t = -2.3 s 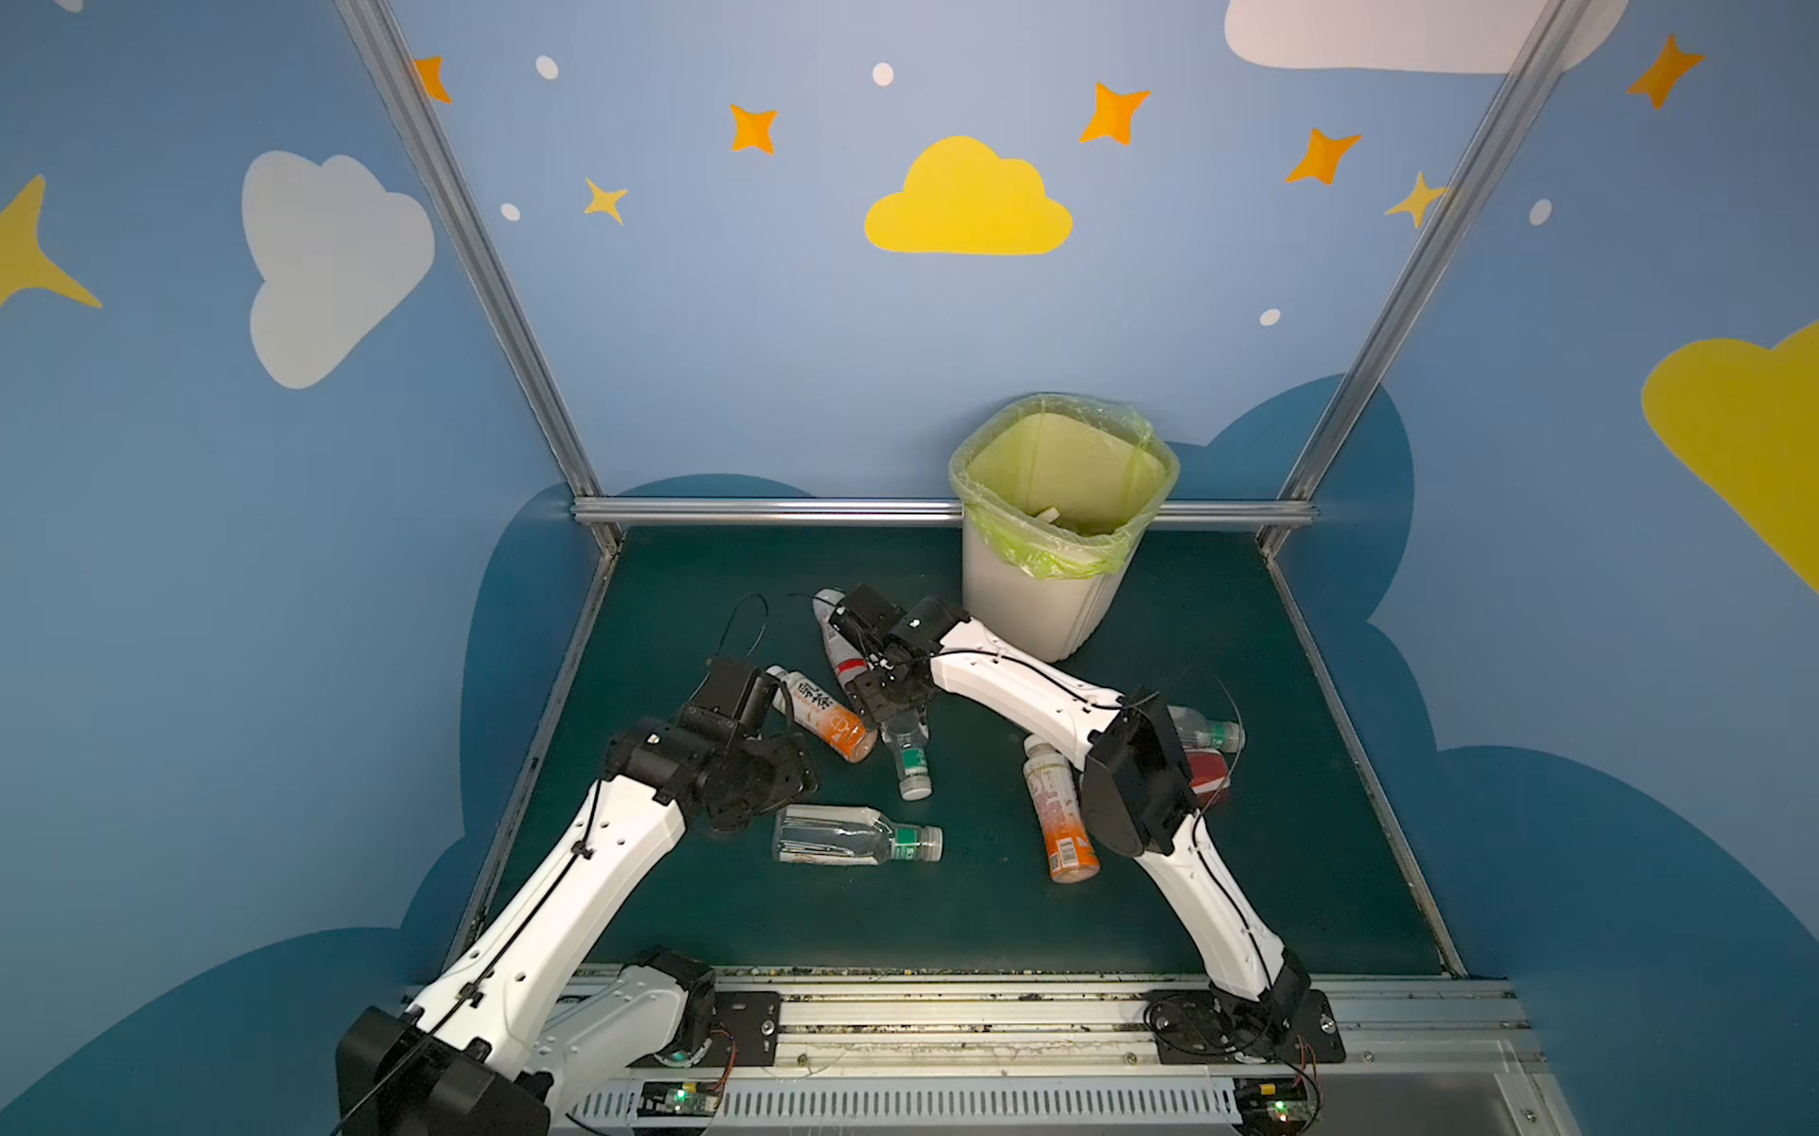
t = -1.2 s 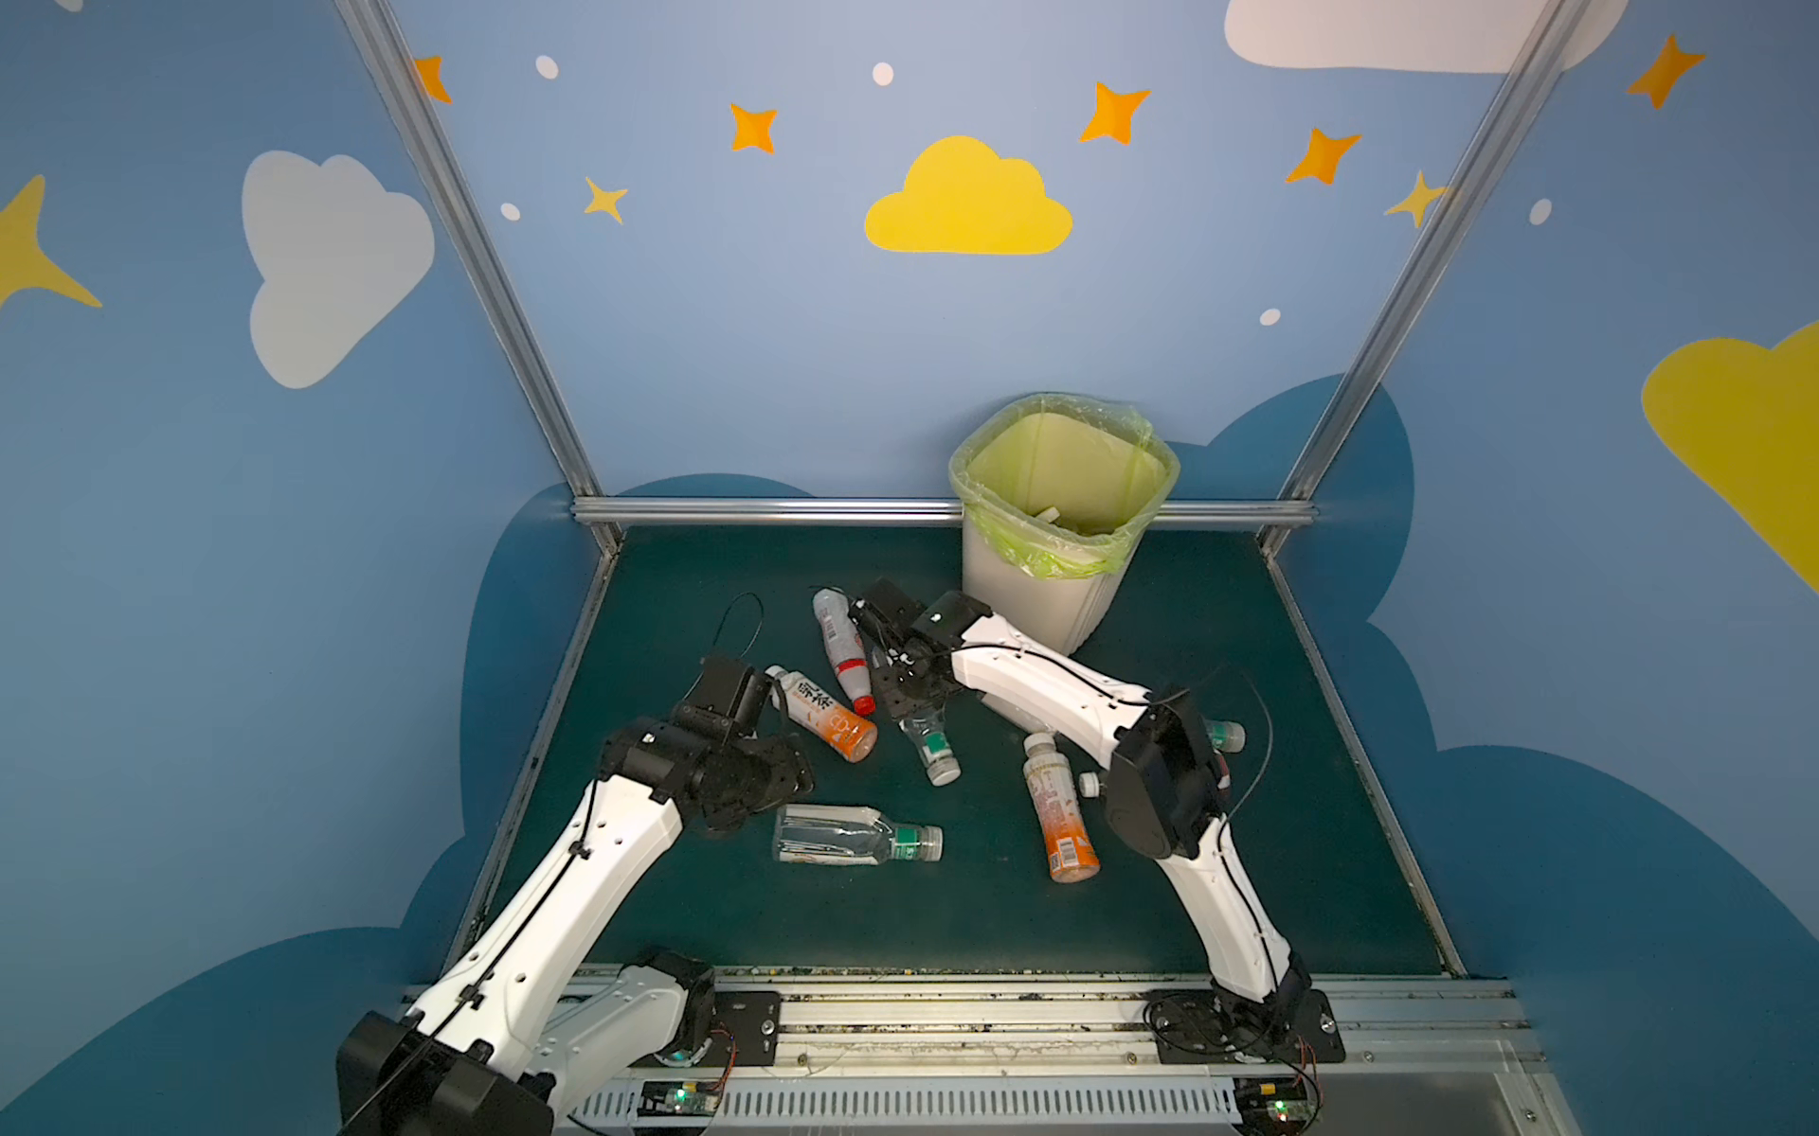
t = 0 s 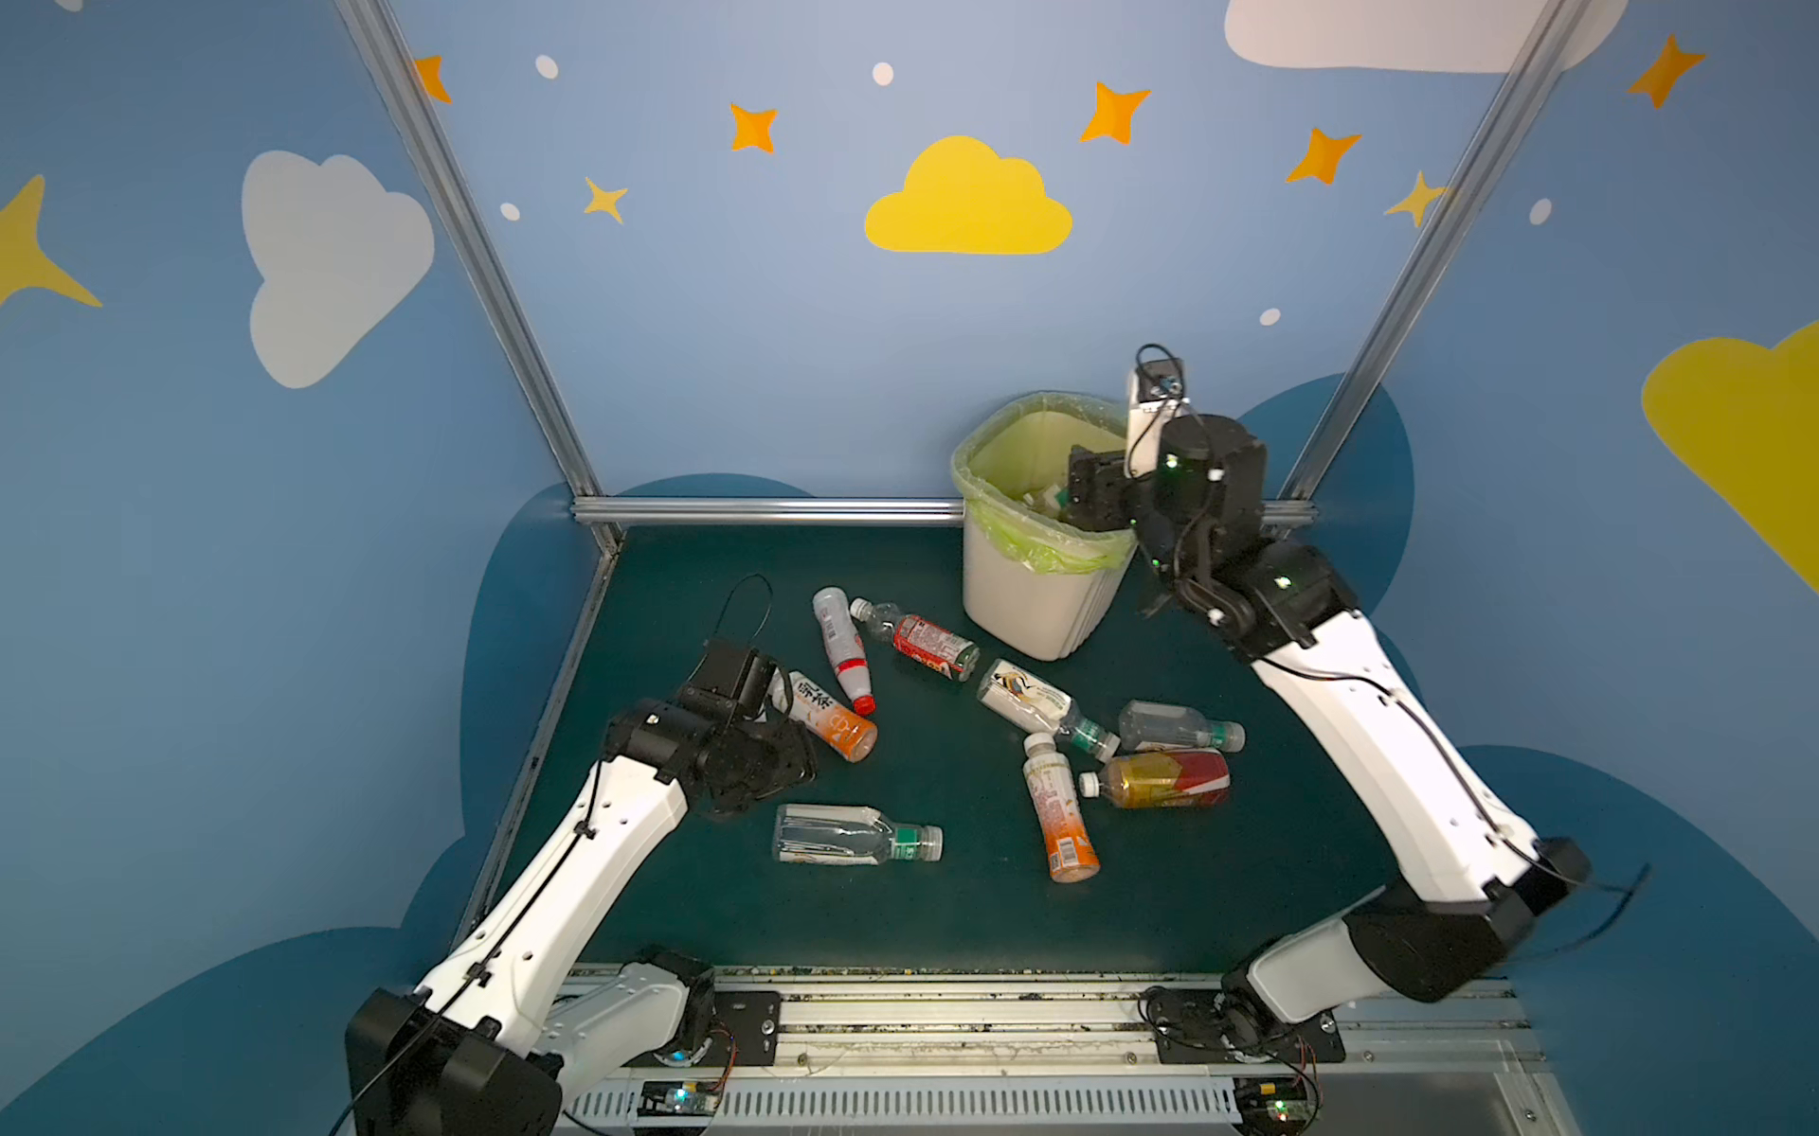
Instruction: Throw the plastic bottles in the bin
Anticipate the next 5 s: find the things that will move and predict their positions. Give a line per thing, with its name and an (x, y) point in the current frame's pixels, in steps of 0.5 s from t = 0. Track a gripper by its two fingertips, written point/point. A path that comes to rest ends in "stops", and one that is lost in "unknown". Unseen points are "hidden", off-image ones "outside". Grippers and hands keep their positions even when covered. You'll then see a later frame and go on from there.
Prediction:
clear square bottle with green neck: (853, 838) (853, 838) (853, 838) (856, 836) (858, 837) (861, 838) (858, 835) (925, 646) (991, 456) (1046, 429) (1083, 494)
left gripper: (819, 758)/(801, 790) (834, 784)/(820, 818) (849, 810)/(839, 846) (861, 811)/(835, 847) (874, 785)/(817, 810) (881, 772)/(813, 790) (878, 770)/(810, 787) (936, 603)/(893, 635) (994, 436)/(976, 484) (966, 419)/(959, 480) (896, 546)/(890, 614)
right gripper: (1072, 454)/(1069, 520) (1077, 557)/(1075, 619) (1083, 660)/(1080, 719) (1087, 700)/(1085, 758) (1092, 695)/(1087, 755) (1091, 693)/(1088, 753) (1103, 696)/(1097, 753) (1106, 686)/(1102, 743) (1110, 677)/(1107, 734) (1149, 665)/(1139, 719) (1207, 664)/(1187, 714)

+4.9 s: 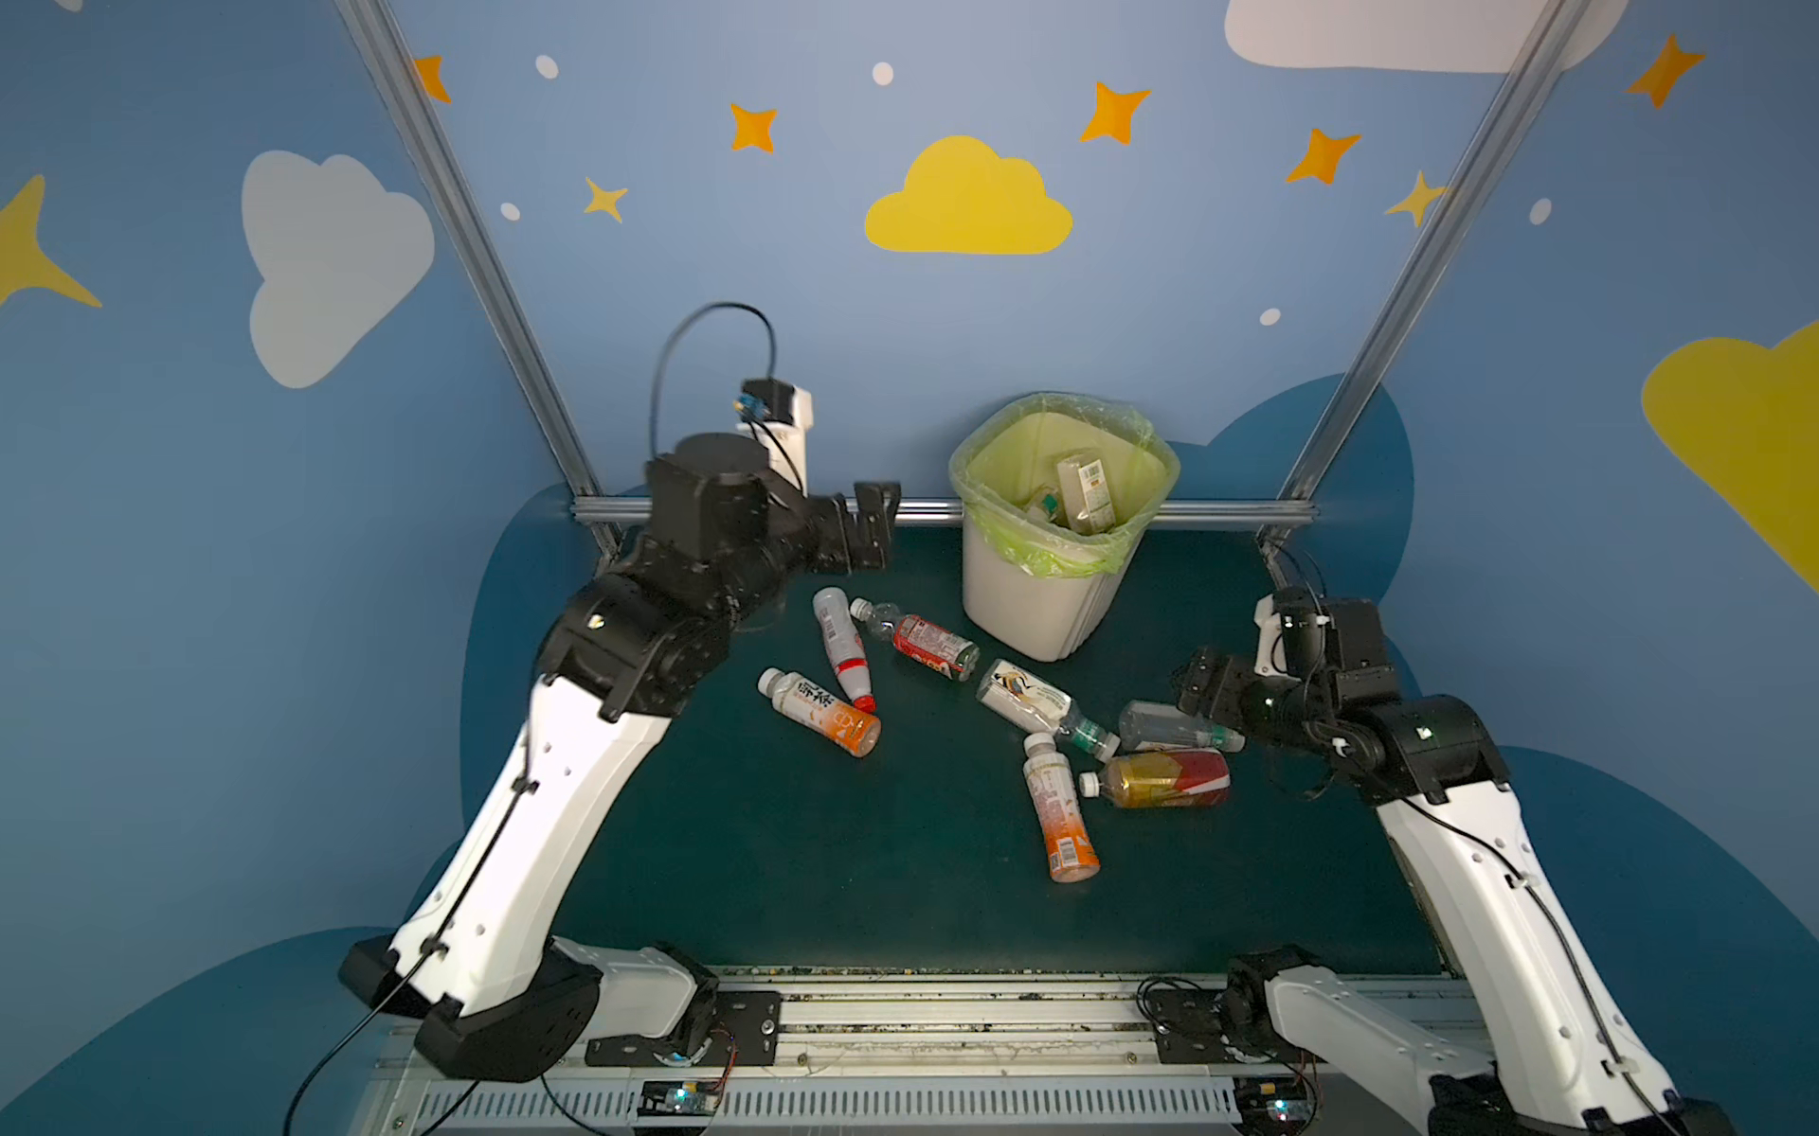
clear bottle with green cap: (1177, 730) (1177, 730) (1177, 730) (1177, 730) (1177, 730) (1172, 731) (1170, 737) (1176, 725) (1222, 666) (1282, 613) hidden
amber bottle with red label: (1160, 778) (1160, 778) (1160, 778) (1160, 778) (1160, 778) (1160, 778) (1168, 794) (1180, 815) stops
left gripper: (898, 486)/(892, 557) (870, 678)/(866, 741) (857, 718)/(855, 780) (855, 723)/(852, 786) (854, 721)/(851, 784) (860, 712)/(857, 773) (868, 700)/(864, 757) (878, 692)/(873, 744) stops
right gripper: (1199, 653)/(1179, 704) (1220, 696)/(1197, 739) (1241, 703)/(1229, 745) (1251, 705)/(1247, 755) (1243, 709)/(1245, 763) (1227, 710)/(1236, 762) (1221, 706)/(1231, 750) (1229, 690)/(1236, 724) (1288, 637)/(1286, 667) (1343, 544)/(1329, 587) (1298, 448)/(1284, 513)

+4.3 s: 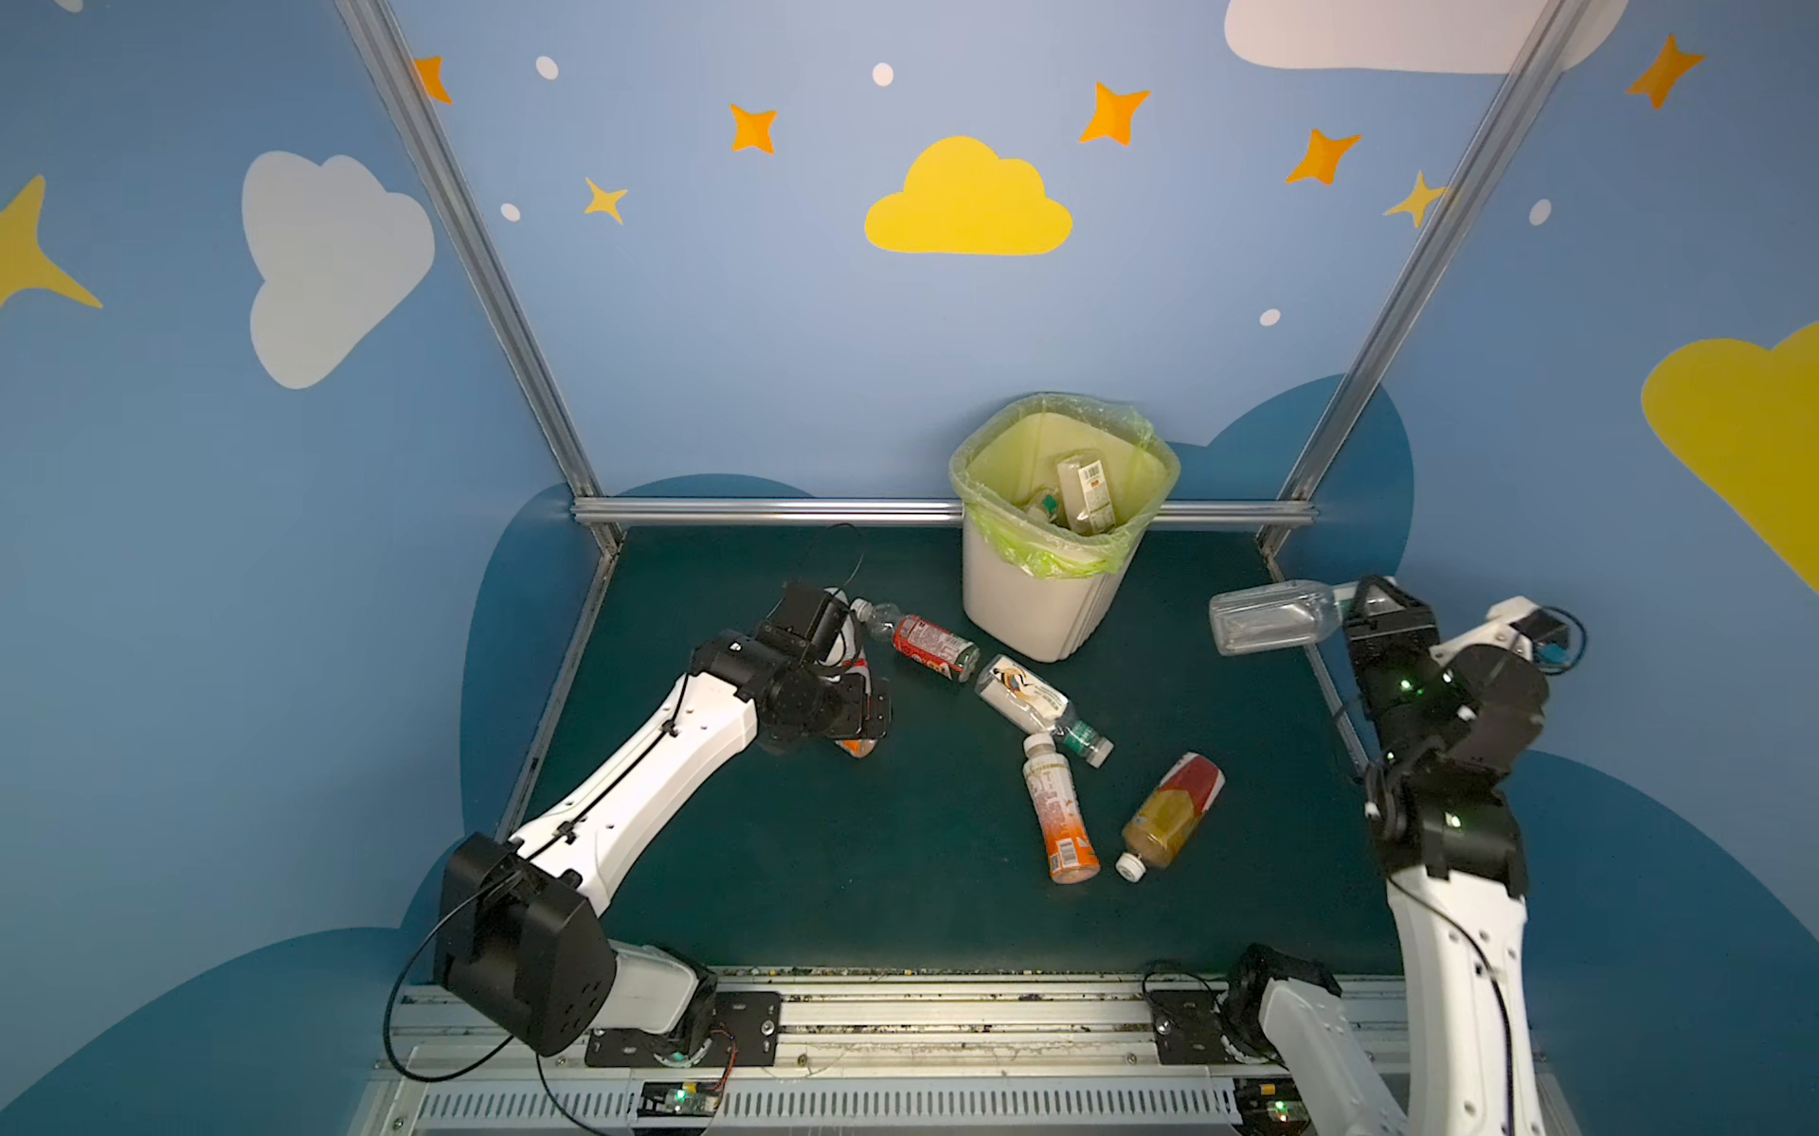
orange and white bottle: (1060, 809) (1060, 809) (1060, 809) (1060, 809) (1060, 809) (1060, 809) (1060, 809) (1058, 809) (1031, 700) (1007, 521) (983, 343)
left gripper: (884, 693)/(878, 736) (879, 692)/(874, 739) (874, 690)/(870, 743) (919, 712)/(914, 767) (995, 732)/(983, 777) (1061, 756)/(1049, 794) (1080, 767)/(1018, 775) (1079, 770)/(1020, 775) (1059, 666)/(1014, 686) (1032, 492)/(1002, 542) (1006, 319)/(991, 398)
right gripper: (1361, 582)/(1347, 616) (1316, 487)/(1302, 543) (1271, 391)/(1257, 469) (1230, 502)/(1232, 564) (1205, 639)/(1193, 686) (1193, 699)/(1177, 739) (1188, 701)/(1174, 741) (1188, 690)/(1174, 733) (1192, 673)/(1177, 714) (1198, 643)/(1184, 682) (1204, 614)/(1190, 651)

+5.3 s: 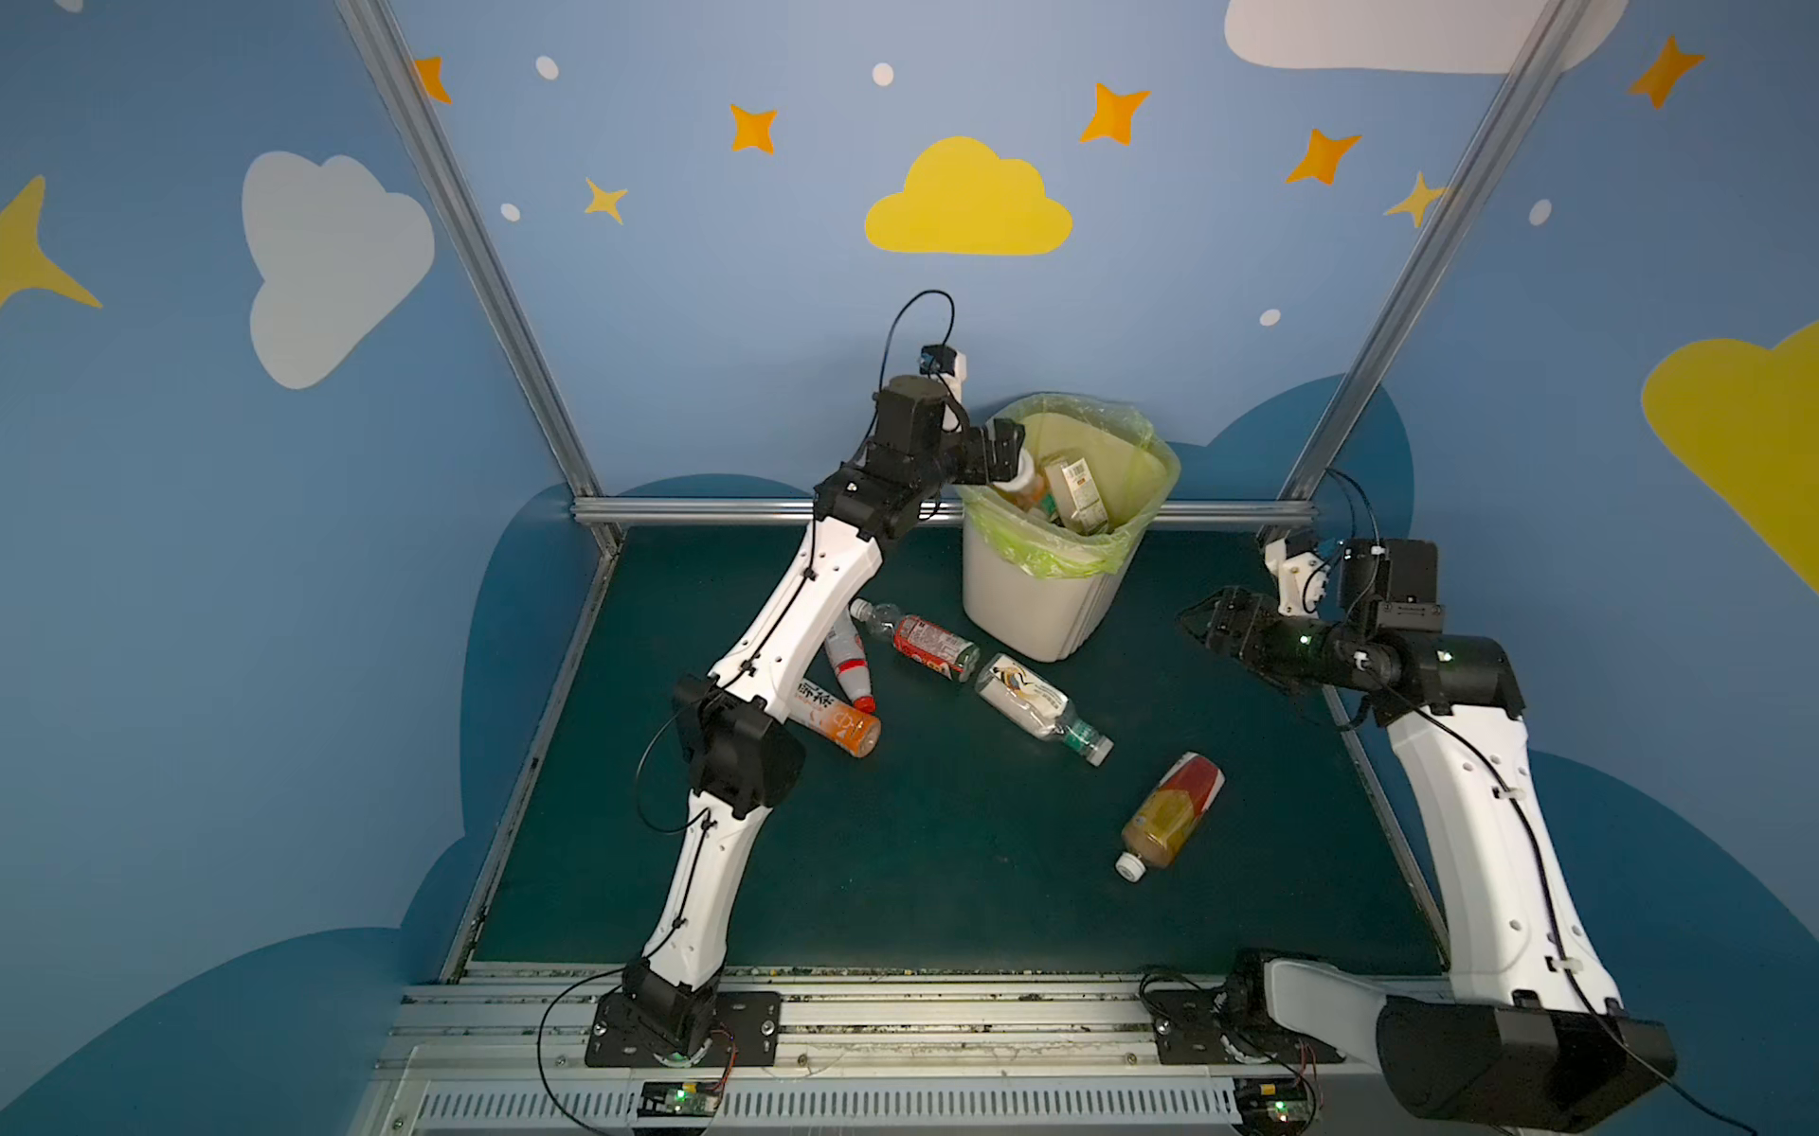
orange and white bottle: (1026, 483) (1041, 502) (1052, 517) stops
amber bottle with red label: (1171, 815) (1171, 815) (1171, 815) (1171, 815) (1171, 815) (1171, 815) (1171, 815) (1214, 738) (1308, 572) (1240, 508) (1091, 496)
left gripper: (1023, 423)/(1018, 480) (992, 497)/(983, 554) (946, 587)/(936, 644) (899, 624)/(892, 681) (884, 632)/(878, 687) (873, 639)/(868, 694) (860, 639)/(856, 695) (858, 629)/(854, 686) (869, 609)/(864, 663) (868, 596)/(868, 649) (862, 586)/(869, 638)
right gripper: (1205, 596)/(1188, 633) (1202, 664)/(1180, 700) (1197, 723)/(1171, 762) (1194, 743)/(1172, 788) (1188, 753)/(1170, 794) (1182, 756)/(1185, 801) (1177, 758)/(1211, 810) (1215, 693)/(1263, 742) (1303, 552)/(1345, 584) (1307, 457)/(1332, 500) (1267, 385)/(1270, 452)

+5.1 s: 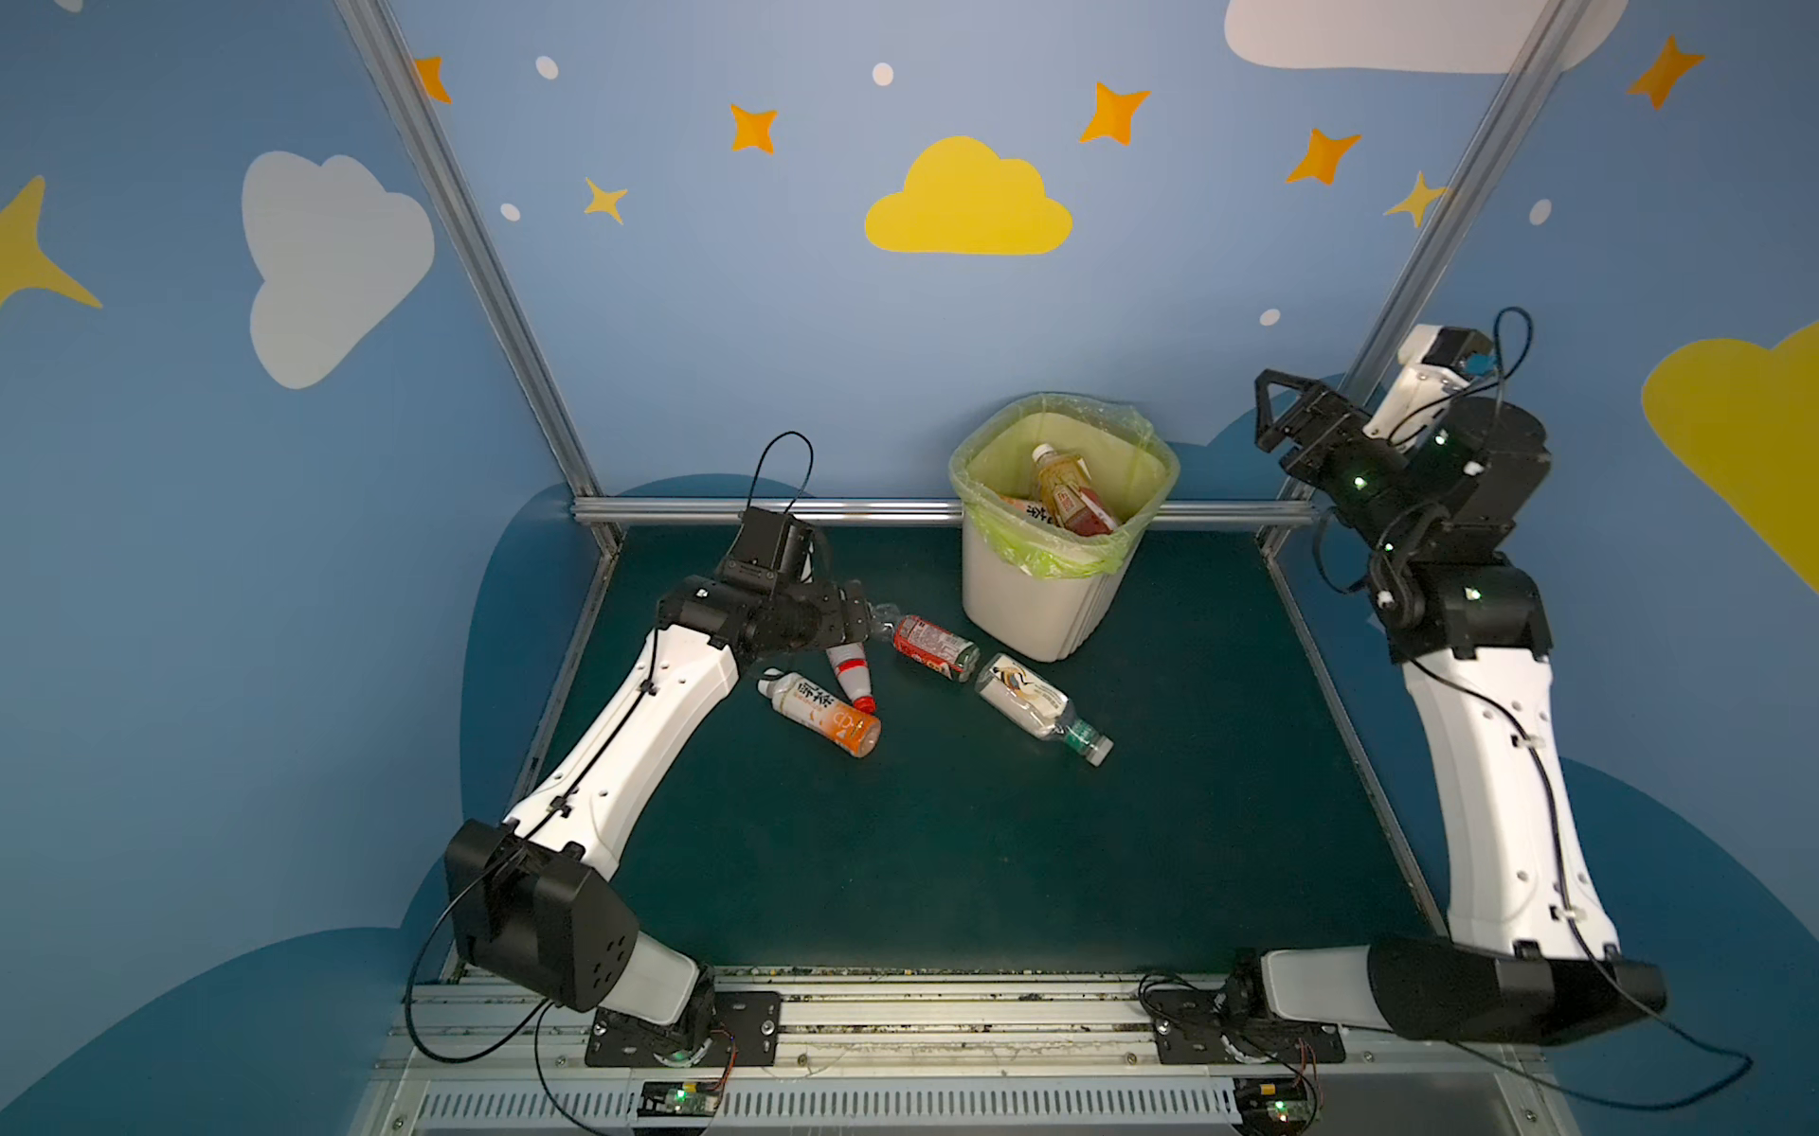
orange and white bottle: (821, 713) (821, 713) (821, 713) (821, 713) (821, 713) (821, 713) (815, 711) (797, 599) (890, 446) (1004, 402) (1066, 477)
left gripper: (861, 585)/(870, 636) (853, 634)/(827, 679) (826, 669)/(774, 718) (812, 674)/(752, 726) (813, 667)/(758, 716) (811, 669)/(770, 706) (805, 670)/(771, 700) (789, 557)/(757, 596) (900, 394)/(882, 456) (1000, 336)/(994, 406) (989, 435)/(989, 493)
right gripper: (1262, 375)/(1262, 446) (1217, 493)/(1217, 545) (1184, 557)/(1189, 599) (1170, 570)/(1179, 609) (1170, 571)/(1178, 611) (1173, 569)/(1182, 608) (1178, 568)/(1187, 608) (1179, 566)/(1188, 605) stops

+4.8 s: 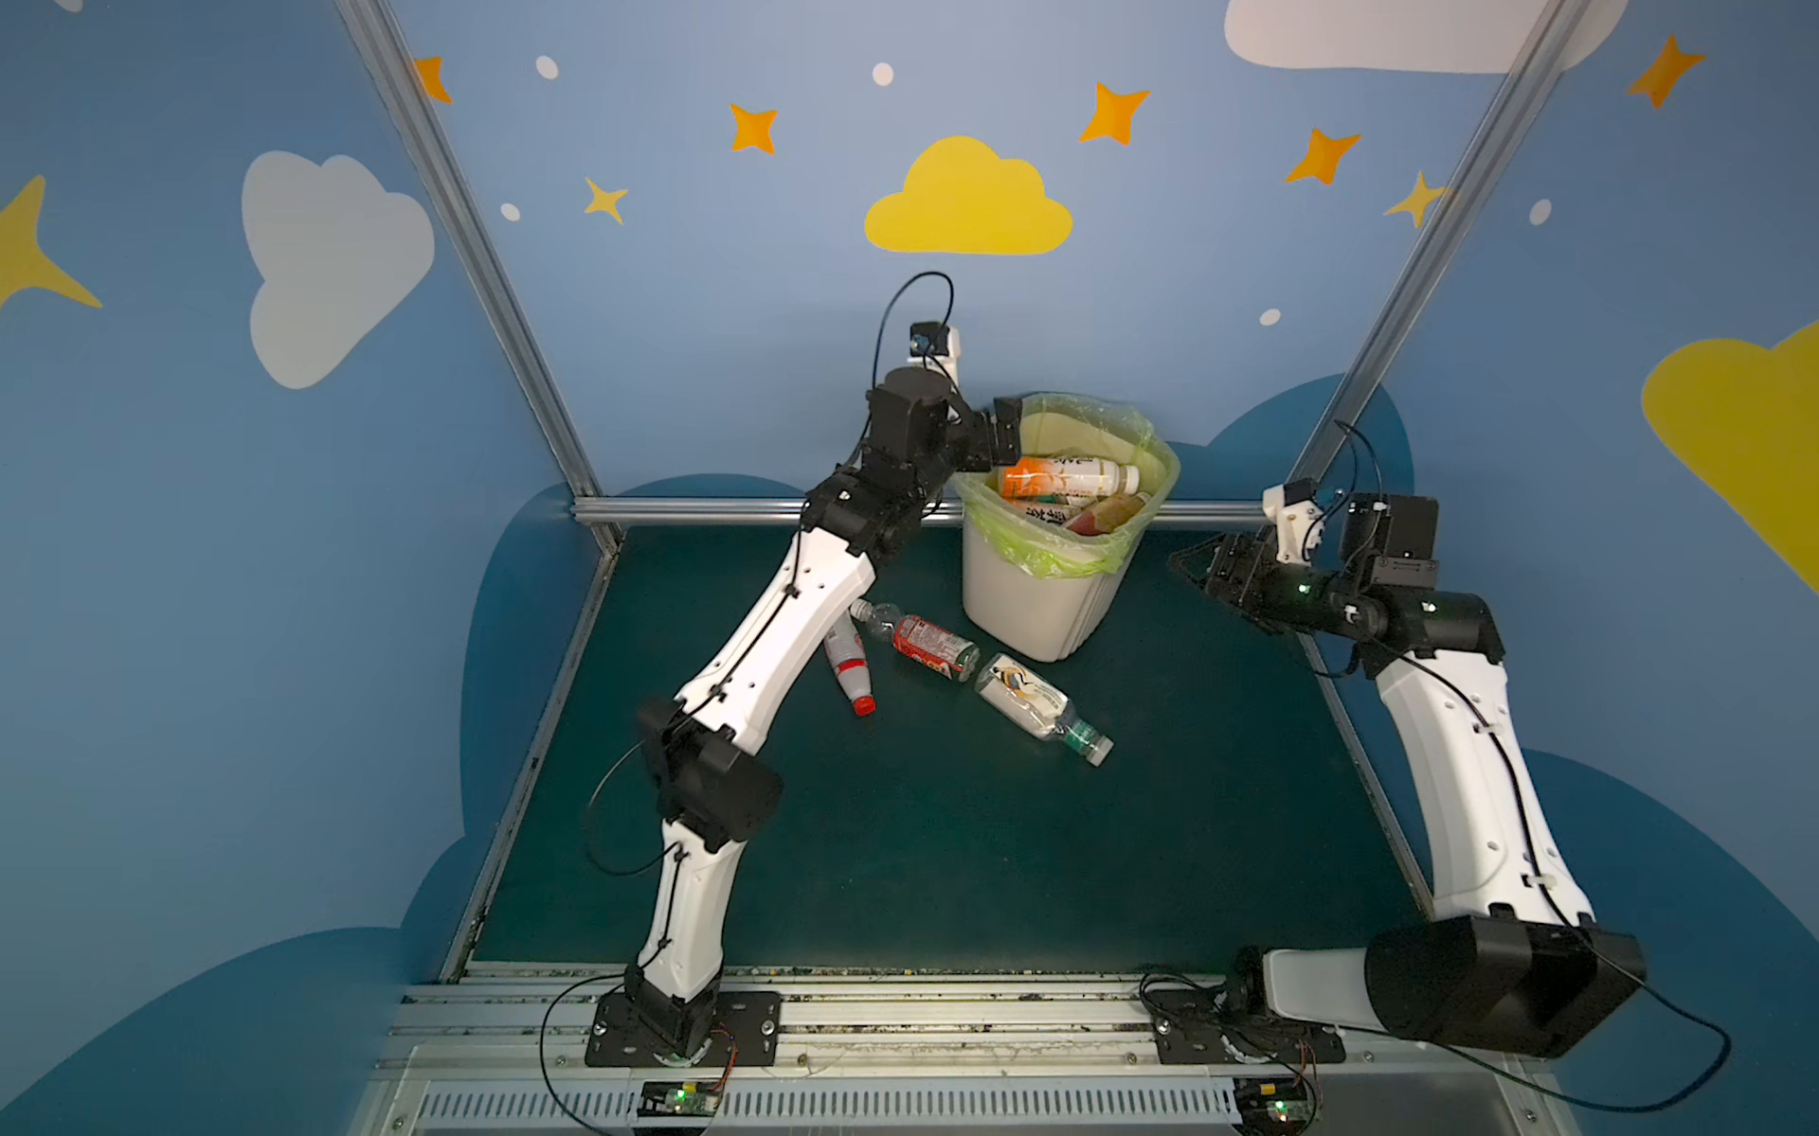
clear bottle with white label: (1040, 710) (1040, 710) (1040, 710) (1040, 710) (1040, 710) (1043, 711) (1045, 712) (1041, 715) (1039, 627) (1054, 464) (1056, 387)
left gripper: (1020, 400)/(1018, 460) (942, 486)/(946, 543) (867, 563)/(878, 614) (793, 639)/(810, 682) (767, 636)/(787, 679) (754, 637)/(774, 679) (741, 639)/(761, 679) (736, 644)/(756, 684) (736, 644)/(756, 686) (739, 625)/(759, 666) (741, 607)/(762, 648)
right gripper: (1179, 545)/(1185, 588) (1170, 564)/(1173, 604) (1091, 605)/(1091, 647) (995, 650)/(992, 696) (975, 676)/(1009, 707) (980, 685)/(1018, 691) (984, 695)/(1028, 674) (988, 699)/(1033, 669) (1003, 605)/(1041, 626) (1033, 422)/(1056, 490) (1057, 336)/(1068, 412)

